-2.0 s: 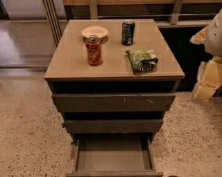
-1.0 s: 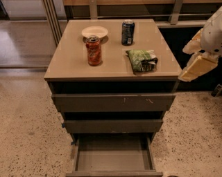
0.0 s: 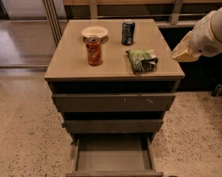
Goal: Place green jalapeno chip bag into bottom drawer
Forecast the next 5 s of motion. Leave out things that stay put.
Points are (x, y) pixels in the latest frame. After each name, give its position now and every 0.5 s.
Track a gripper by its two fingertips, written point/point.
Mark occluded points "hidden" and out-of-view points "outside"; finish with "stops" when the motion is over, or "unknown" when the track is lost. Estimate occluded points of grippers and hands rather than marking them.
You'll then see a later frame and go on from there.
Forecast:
green jalapeno chip bag: (142, 60) (142, 60) (142, 60) (142, 60) (142, 60) (142, 60) (142, 59) (142, 58) (141, 60) (139, 63) (137, 59)
robot gripper: (172, 58)/(172, 54) (165, 60)/(165, 57) (156, 67)/(162, 51) (148, 76)/(162, 42) (142, 79)/(158, 40) (138, 77)/(151, 43) (138, 69)/(145, 51) (140, 64)/(144, 53) (141, 62)/(144, 54) (142, 62)/(145, 53) (146, 54)/(148, 44)

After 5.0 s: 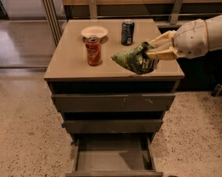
green jalapeno chip bag: (137, 59) (135, 65) (134, 72) (135, 103) (136, 121) (134, 131) (127, 141) (125, 150) (123, 154) (124, 154) (127, 154)
robot gripper: (146, 54)/(148, 44) (143, 60)/(146, 50) (144, 66)/(146, 55) (145, 99)/(147, 90) (145, 117)/(147, 109) (142, 127)/(143, 120) (134, 138)/(134, 132) (129, 147)/(129, 142) (127, 151)/(127, 146) (128, 151)/(128, 146) (130, 152)/(130, 147)

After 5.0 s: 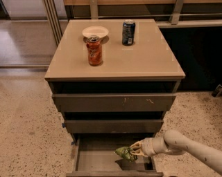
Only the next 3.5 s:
green jalapeno chip bag: (127, 154) (128, 152) (128, 152) (126, 151) (123, 149) (123, 148) (124, 149) (125, 150)
robot gripper: (130, 152)/(130, 147) (130, 151)/(131, 146) (130, 151)/(131, 146) (129, 151)/(129, 147) (127, 150)/(127, 146) (126, 150)/(126, 145) (125, 152)/(125, 143) (131, 164)/(129, 134)

